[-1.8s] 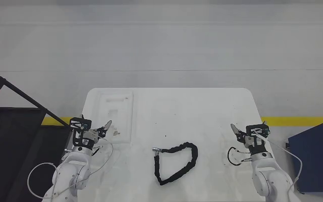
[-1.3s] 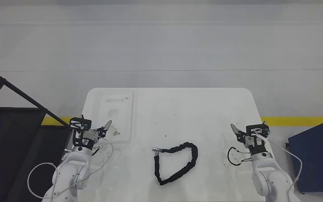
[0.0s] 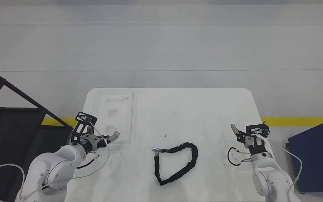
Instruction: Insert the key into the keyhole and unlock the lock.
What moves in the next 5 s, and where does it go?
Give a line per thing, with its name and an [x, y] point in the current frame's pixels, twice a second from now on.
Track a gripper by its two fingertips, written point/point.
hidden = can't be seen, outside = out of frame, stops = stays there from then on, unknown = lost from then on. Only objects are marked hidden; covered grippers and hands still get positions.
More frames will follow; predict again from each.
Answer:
metal key with black head: [116, 133] [116, 133] [116, 133] hidden hidden hidden hidden hidden hidden [111, 131] [107, 128]
robot's left gripper: [93, 127]/[119, 137] [93, 128]/[119, 137] [99, 132]/[122, 135] [106, 133]/[127, 134] [107, 133]/[125, 134] [112, 134]/[125, 135] [112, 133]/[124, 134] [112, 134]/[123, 135] [117, 135]/[118, 135] [113, 132]/[113, 132] [108, 126]/[108, 126]

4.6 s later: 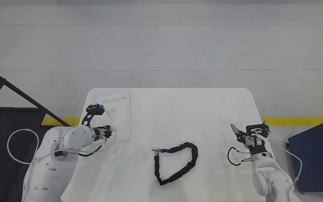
metal key with black head: [111, 131] [106, 127] [112, 133] [118, 132] [120, 132] [120, 132] [120, 132] [124, 134] stops
robot's left gripper: [112, 132]/[112, 132] [107, 129]/[108, 129] [108, 137]/[108, 137] [120, 133]/[120, 133] [120, 133]/[120, 133] [120, 133]/[120, 133] [120, 133]/[120, 133] [123, 136]/[124, 136] stops
robot's right gripper: [229, 126]/[262, 122] [229, 126]/[262, 122] [229, 126]/[262, 122] [229, 126]/[262, 122] [229, 126]/[262, 122] [207, 120]/[235, 102] [187, 133]/[203, 109] [187, 133]/[203, 109] [183, 132]/[195, 107] [158, 153]/[150, 126] [157, 154]/[150, 126]

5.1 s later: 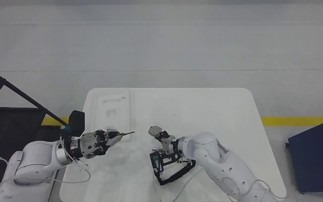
black chain lock with silver cylinder: [175, 162] [175, 162] [175, 162] [175, 162] [175, 162] [175, 162] [175, 162] [174, 161] [168, 161] [164, 164] [162, 165]
robot's right gripper: [158, 159]/[150, 130] [162, 169]/[157, 136] [170, 167]/[165, 136] [168, 159]/[166, 143] [167, 157]/[165, 145] [167, 156]/[165, 146] [166, 155]/[165, 147] [162, 147]/[162, 147] [153, 148]/[153, 147] [158, 152]/[158, 152] [161, 145]/[161, 144]

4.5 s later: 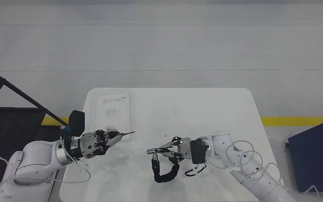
metal key with black head: [124, 134] [124, 134] [124, 134] [124, 134] [124, 134] [124, 134] [125, 135] [129, 137] [133, 140] [135, 141] [137, 141]
black chain lock with silver cylinder: [164, 164] [162, 165] [161, 165] [161, 164] [166, 155] [168, 153] [169, 154] [168, 153] stops
robot's left gripper: [123, 136]/[123, 136] [123, 136]/[123, 136] [123, 136]/[123, 136] [123, 136]/[123, 136] [123, 136]/[123, 136] [123, 136]/[123, 136] [123, 136]/[123, 136] [123, 136]/[123, 136] [132, 141]/[132, 141] [130, 140]/[130, 140] [134, 142]/[134, 142]
robot's right gripper: [158, 152]/[158, 152] [161, 145]/[161, 144] [161, 145]/[161, 144] [159, 150]/[159, 149] [167, 140]/[167, 139] [173, 132]/[173, 131] [167, 139]/[166, 138] stops

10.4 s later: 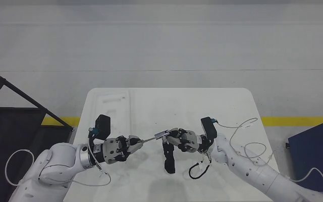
metal key with black head: [145, 141] [146, 140] [146, 142] [147, 142] [148, 142] [149, 141] [150, 141] [150, 139] [151, 138] [154, 130] [152, 124]
black chain lock with silver cylinder: [168, 151] [168, 151] [168, 151] [169, 150] [169, 150] [169, 150] [169, 150] [168, 150] [168, 150] [170, 145] [169, 139]
robot's left gripper: [144, 143]/[144, 144] [146, 143]/[146, 143] [145, 144]/[145, 144] [146, 144]/[146, 144] [148, 144]/[148, 145] [150, 146]/[150, 146] [152, 141]/[152, 141] [154, 140]/[154, 141] [145, 127]/[157, 157] [128, 119]/[143, 154] [128, 122]/[140, 160]
robot's right gripper: [165, 138]/[165, 137] [165, 138]/[165, 137] [165, 138]/[165, 137] [165, 138]/[165, 137] [165, 138]/[165, 137] [165, 138]/[165, 137] [165, 138]/[165, 137] [165, 138]/[165, 137] [165, 138]/[165, 137] [169, 131]/[169, 130] [167, 126]/[167, 125]

